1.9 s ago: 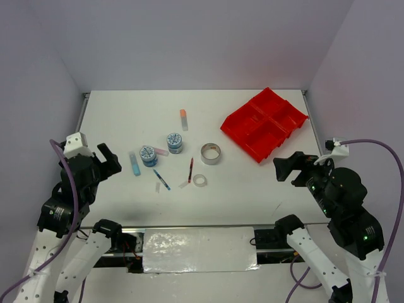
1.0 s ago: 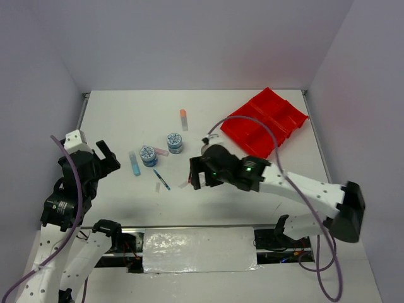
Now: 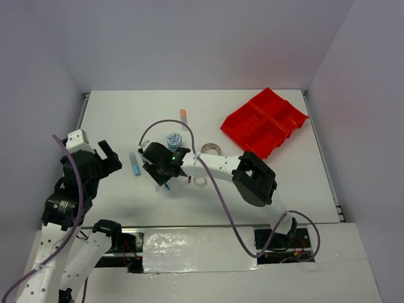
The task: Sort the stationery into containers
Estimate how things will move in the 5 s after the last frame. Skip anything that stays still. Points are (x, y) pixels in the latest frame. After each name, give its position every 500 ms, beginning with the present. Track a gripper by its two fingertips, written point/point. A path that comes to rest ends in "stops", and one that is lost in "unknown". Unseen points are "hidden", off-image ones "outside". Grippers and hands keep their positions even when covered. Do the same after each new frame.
blue pen: (162, 179) (162, 179) (163, 179) (169, 173) (180, 168) (219, 167) (222, 174) (223, 177) (222, 179) (215, 183) (200, 184)
clear pen cap: (158, 187) (158, 187) (158, 187) (158, 187) (158, 187) hidden hidden hidden (158, 185) hidden (163, 158)
robot's left gripper: (91, 163)/(115, 154) (93, 162)/(116, 153) (93, 162)/(117, 154) (94, 162)/(117, 154) (116, 165)/(138, 159) (143, 186)/(164, 185) (147, 185)/(162, 185) (150, 184)/(160, 184) (157, 184)/(159, 184) (156, 178)/(158, 178) (159, 153)/(160, 153)
robot's right gripper: (158, 182)/(164, 176) (160, 182)/(165, 177) (163, 183)/(167, 178) (166, 180)/(166, 180) (179, 161)/(179, 161) (220, 171)/(220, 171) (224, 178)/(224, 178) (224, 179)/(224, 179) (223, 181)/(223, 181) (218, 185)/(218, 185) (203, 187)/(203, 187)

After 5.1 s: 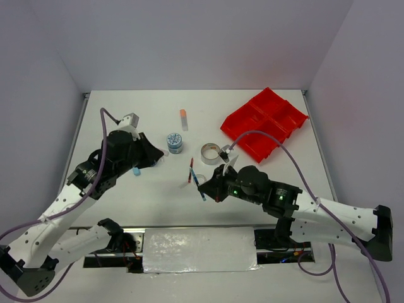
blue pen: (198, 184) (181, 189) (179, 180) (179, 178) (179, 177) (180, 175) (179, 173) (178, 171) (177, 169) (176, 166) (175, 165)
clear pen cap: (163, 158) (167, 150) (173, 152) (174, 151) (174, 151) (174, 151) (174, 151) (173, 151) (172, 150) (171, 148) (169, 146)
robot's left gripper: (160, 153)/(161, 152) (165, 143)/(166, 143) (170, 148)/(171, 148) (171, 147)/(172, 147) (171, 147)/(171, 147) (171, 147)/(171, 147) (170, 146)/(171, 146) (170, 146)/(171, 146) (170, 147)/(170, 147) (169, 145)/(170, 145) (167, 143)/(168, 143)
robot's right gripper: (199, 187)/(199, 187) (182, 192)/(182, 192) (180, 182)/(180, 182) (180, 181)/(180, 181) (181, 180)/(181, 180) (181, 179)/(181, 179) (181, 176)/(181, 176) (179, 174)/(179, 174) (179, 172)/(179, 172) (178, 168)/(178, 168) (175, 167)/(175, 167)

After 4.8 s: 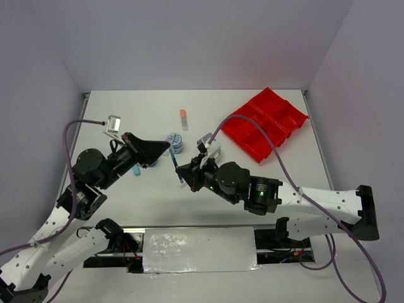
blue pen: (176, 165) (173, 163) (172, 162) (172, 162) (173, 166) (172, 176) (172, 176) (172, 177) (172, 177) (173, 174) (178, 170)
clear pen cap: (170, 147) (167, 144) (165, 142) (165, 141) (167, 147) (167, 160) (168, 158) (168, 158) (167, 159) (169, 157) (170, 153)
robot's left gripper: (168, 144)/(169, 144) (166, 142)/(167, 143) (167, 146)/(170, 148) (170, 150)/(173, 152) (172, 152)/(173, 153) (173, 168)/(173, 170) (174, 166)/(174, 171) (159, 145)/(167, 169) (168, 145)/(172, 155) (172, 155)/(172, 157) (178, 151)/(178, 152)
robot's right gripper: (177, 167)/(177, 167) (174, 167)/(174, 167) (173, 165)/(173, 165) (173, 165)/(173, 165) (172, 167)/(174, 165) (167, 180)/(172, 172) (165, 180)/(166, 179) (165, 180)/(166, 179) (165, 183)/(165, 182) (166, 179)/(166, 178) (174, 171)/(174, 170)

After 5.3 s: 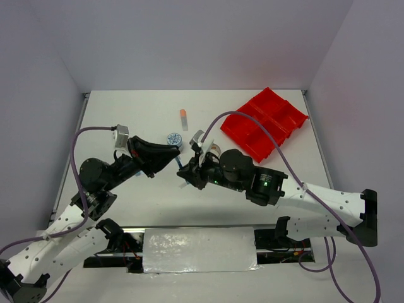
blue pen: (182, 169) (184, 168) (189, 167) (187, 169) (189, 168) (208, 146) (230, 141) (253, 138) (260, 139) stops
clear pen cap: hidden hidden hidden hidden (189, 152) (210, 129) (230, 133) (249, 139) (254, 145) stops
robot's left gripper: (180, 151)/(180, 152) (182, 149)/(182, 150) (197, 152)/(198, 153) (189, 158)/(190, 159) (189, 165)/(190, 167) (156, 155)/(173, 164) (126, 163)/(148, 165) (134, 169)/(156, 174) (139, 171)/(160, 178) (140, 172)/(161, 180) (150, 171)/(172, 175)
robot's right gripper: (178, 170)/(178, 169) (180, 169)/(180, 168) (190, 168)/(191, 167) (183, 181)/(183, 180) (180, 174)/(180, 173) (199, 149)/(200, 149) (267, 132)/(268, 133) (262, 133)/(262, 133) (258, 140)/(261, 142) (255, 136)/(263, 144) (241, 120)/(254, 125)

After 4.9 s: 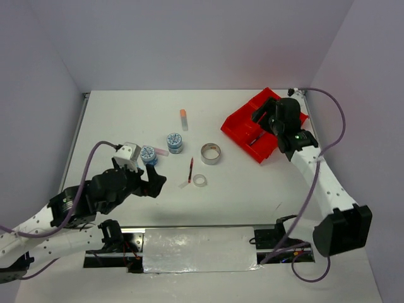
clear pen cap: (184, 184) (184, 184) hidden hidden hidden hidden hidden hidden hidden (170, 193) hidden
robot's left gripper: (144, 171)/(166, 177) (154, 171)/(176, 171) (171, 180)/(189, 186) (175, 179)/(190, 186) (176, 181)/(190, 188) (177, 180)/(189, 186) (181, 181)/(189, 185) (184, 183)/(188, 185) (181, 186)/(184, 187) (166, 171)/(170, 171) (138, 144)/(143, 144)
robot's right gripper: (252, 114)/(264, 121) (218, 157)/(230, 157) (218, 162)/(230, 162) (221, 168)/(233, 167) (221, 171)/(234, 169) (221, 172)/(234, 171) (221, 173)/(234, 172) (222, 173)/(235, 171) (222, 173)/(235, 171) (215, 175)/(227, 174) (188, 160)/(200, 159)

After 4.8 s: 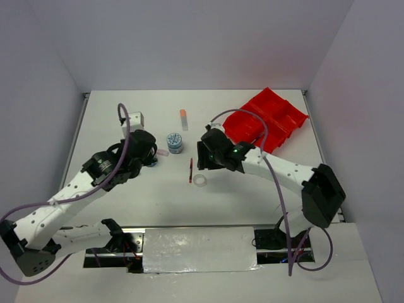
red pen: (191, 170) (191, 170) (191, 170) (184, 168) (191, 180) (190, 190) (183, 184) (181, 180) (181, 178) (180, 175) (178, 171)
clear pen cap: hidden hidden hidden hidden (165, 155) (174, 154) stops
robot's left gripper: (146, 151)/(151, 150) (129, 149)/(134, 149) (131, 151)/(135, 151) (132, 150)/(136, 150) (152, 146)/(155, 147) (177, 147)/(178, 149) stops
robot's right gripper: (198, 165)/(211, 164) (188, 164)/(199, 163) (189, 170)/(195, 170) (185, 172)/(185, 172) (193, 173)/(193, 173) (191, 194)/(191, 194) (182, 182)/(182, 182) (180, 180)/(180, 180) (180, 177)/(180, 177) (179, 174)/(179, 174) (179, 171)/(179, 171)

